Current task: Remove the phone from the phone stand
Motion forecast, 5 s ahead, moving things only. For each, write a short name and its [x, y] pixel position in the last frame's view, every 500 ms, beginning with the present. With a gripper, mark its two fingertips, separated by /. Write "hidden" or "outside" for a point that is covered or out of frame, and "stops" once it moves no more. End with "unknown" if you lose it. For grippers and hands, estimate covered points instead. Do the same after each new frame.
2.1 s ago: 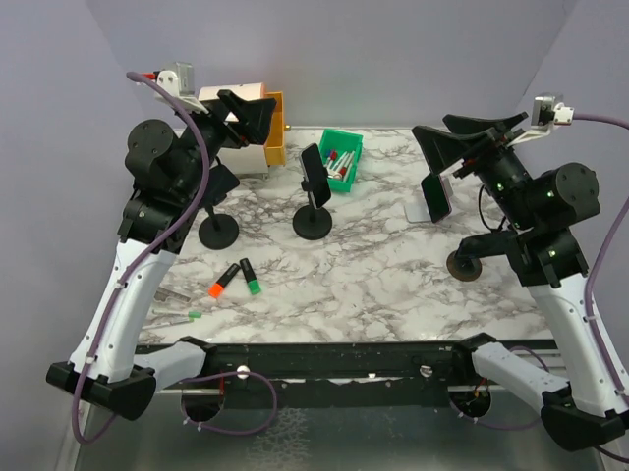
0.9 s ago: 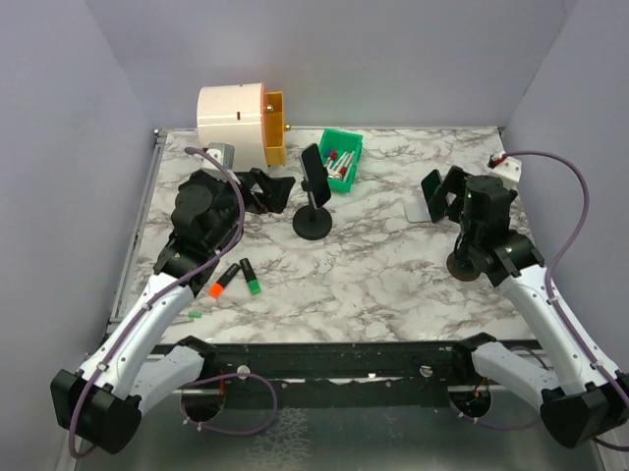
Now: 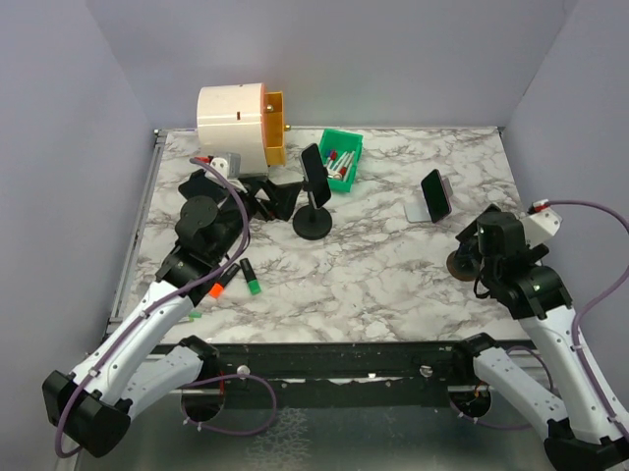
black phone: [488, 244] [488, 244] [488, 244] [488, 244] [488, 244] [488, 244] [488, 244] [485, 235] [477, 219] [469, 203] [382, 216]
robot's left gripper: [269, 176]/[301, 183] [266, 177]/[299, 182] [264, 179]/[297, 182] [262, 179]/[295, 182] [263, 180]/[296, 182] [264, 181]/[297, 183] [264, 181]/[298, 183] [265, 181]/[298, 183] [265, 181]/[298, 183] [260, 180]/[293, 182] [271, 182]/[302, 198]
robot's right gripper: [473, 228]/[504, 253] [477, 245]/[503, 273] [476, 244]/[500, 271] [491, 239]/[509, 264] [492, 238]/[508, 259] [493, 243]/[504, 255] [496, 246]/[503, 253] [501, 244]/[506, 249] [508, 241]/[512, 245] [483, 200]/[488, 203] [402, 209]/[405, 206]

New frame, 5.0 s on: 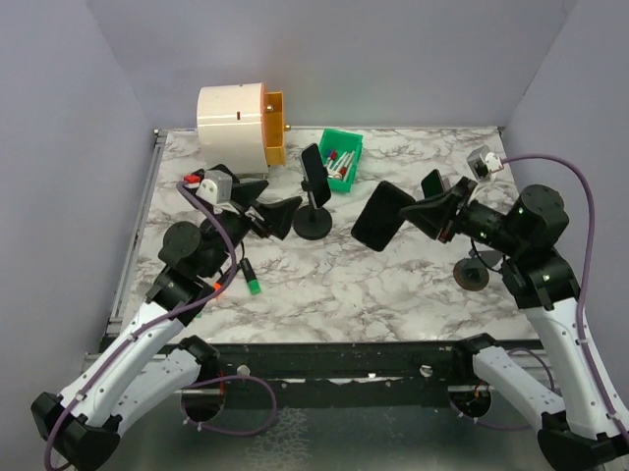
black phone: [382, 216] [374, 249] [366, 247] [359, 244] [353, 242] [351, 240] [349, 236] [322, 245] [299, 272] [295, 276] [298, 279]
robot's left gripper: [271, 181]/[301, 197] [321, 214]/[331, 252] [342, 231]/[343, 265] [345, 237]/[346, 258] [347, 241]/[348, 254] [348, 246]/[348, 248] [345, 241]/[346, 243] [320, 249]/[321, 251] [298, 278]/[300, 278] [295, 281]/[297, 281] [298, 284]/[301, 283]
robot's right gripper: [402, 209]/[405, 206] [396, 240]/[396, 236] [387, 231]/[387, 226] [375, 231]/[375, 227] [371, 231]/[371, 226] [371, 231]/[370, 226] [373, 248]/[373, 212] [402, 212]/[429, 197] [412, 208]/[444, 209] [414, 214]/[446, 216] [413, 216]/[445, 218]

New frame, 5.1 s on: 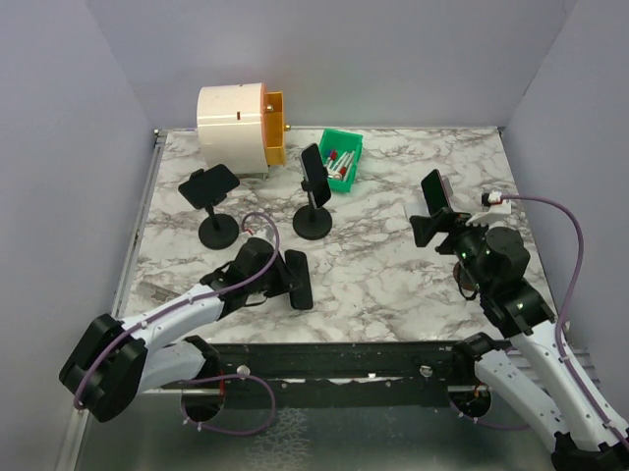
robot's left gripper: [299, 284]/[301, 283] [300, 286]/[303, 285] [295, 288]/[302, 286] [285, 286]/[297, 282] [278, 283]/[292, 278] [264, 234]/[295, 230] [272, 181]/[307, 190] [264, 191]/[298, 202] [266, 193]/[300, 203] [269, 195]/[302, 203] [275, 198]/[307, 206]
robot's right gripper: [413, 216]/[445, 218] [414, 217]/[446, 219] [415, 220]/[447, 221] [415, 221]/[447, 224] [415, 222]/[446, 224] [423, 216]/[456, 221] [442, 217]/[478, 226] [449, 233]/[482, 251] [458, 227]/[487, 250] [473, 244]/[496, 270] [476, 258]/[494, 284]

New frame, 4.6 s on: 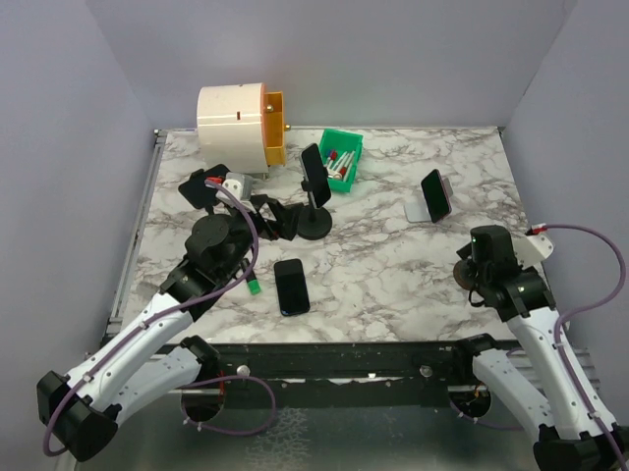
phone stand with round wooden base: [475, 270] [475, 270] [475, 270] [475, 270] [480, 268] [477, 256] [411, 220] [374, 210] [371, 194] [370, 185] [373, 186]
robot's right gripper: [473, 249]/[495, 275] [479, 258]/[496, 284] [487, 252]/[499, 270] [485, 255]/[493, 267] [490, 258]/[490, 258] [493, 239]/[493, 239] [408, 215]/[408, 215] [376, 200]/[376, 200] [366, 185]/[366, 185] [372, 180]/[372, 180] [370, 179]/[383, 176]

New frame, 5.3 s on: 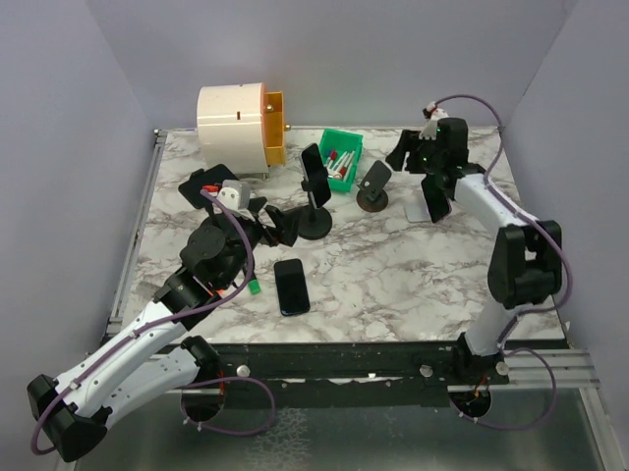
phone with purple edge: [435, 195] [435, 195] [435, 195] [435, 195] [435, 195] [434, 195] [434, 194] [440, 196] [444, 188] [427, 172] [395, 168]
robot's left gripper: [268, 198]/[302, 207] [271, 200]/[305, 208] [272, 201]/[306, 210] [273, 201]/[307, 210] [274, 202]/[308, 211] [276, 203]/[310, 213] [277, 203]/[311, 214] [278, 204]/[311, 215] [278, 204]/[312, 215] [275, 202]/[309, 214] [282, 200]/[310, 222]
robot's right gripper: [387, 160]/[406, 160] [445, 179]/[470, 195] [449, 208]/[469, 225] [445, 209]/[462, 220] [443, 205]/[454, 212] [441, 203]/[450, 208] [443, 205]/[447, 207] [445, 206]/[448, 207] [448, 202]/[450, 203] [446, 174]/[448, 174] [410, 190]/[410, 188]

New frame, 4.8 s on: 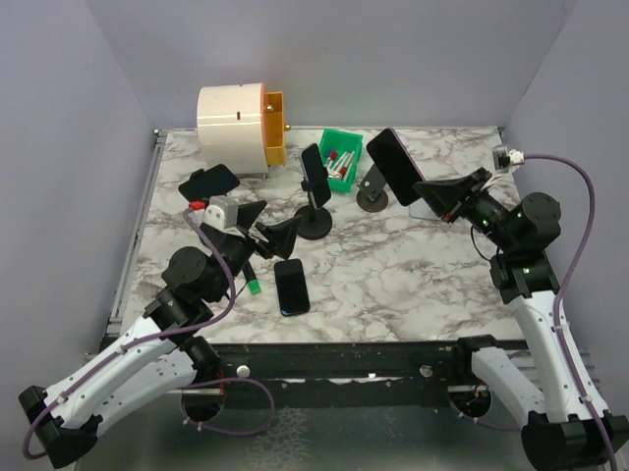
phone with purple edge: [396, 167] [394, 171] [399, 170] [395, 165] [393, 162] [391, 164] [389, 170] [363, 205] [354, 247] [359, 258] [360, 254]
robot's left gripper: [269, 202]/[302, 216] [306, 184]/[327, 212] [353, 142]/[364, 178] [378, 152]/[385, 175] [388, 160]/[392, 173] [391, 164]/[392, 168] [390, 169]/[390, 170] [359, 197]/[360, 198] [355, 256]/[355, 257] [359, 258]/[359, 259] [359, 254]/[360, 255]
robot's right gripper: [417, 183]/[419, 182] [419, 191]/[419, 189] [428, 190]/[426, 187] [423, 188]/[422, 185] [420, 183]/[419, 180] [419, 185]/[418, 183] [418, 199]/[413, 179] [407, 228]/[413, 192] [384, 264]/[379, 233] [376, 263]/[372, 246] [370, 256]/[367, 246]

